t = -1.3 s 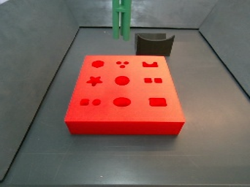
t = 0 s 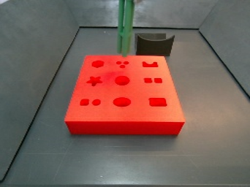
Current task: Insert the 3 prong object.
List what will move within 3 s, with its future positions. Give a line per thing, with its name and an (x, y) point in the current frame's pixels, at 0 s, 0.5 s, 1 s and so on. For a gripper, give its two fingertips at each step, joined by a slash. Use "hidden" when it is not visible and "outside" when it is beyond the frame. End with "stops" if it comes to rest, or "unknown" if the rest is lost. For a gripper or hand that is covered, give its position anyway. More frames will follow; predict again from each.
green three-prong peg: (126, 21) (133, 23) (135, 22) (127, 21) (123, 30) (123, 39) (125, 47)
robot gripper: (119, 0)/(137, 3) (126, 0)/(143, 5) (127, 0)/(143, 4) (118, 0)/(134, 3) (113, 9)/(130, 15) (114, 20)/(130, 27) (117, 29)/(132, 37)

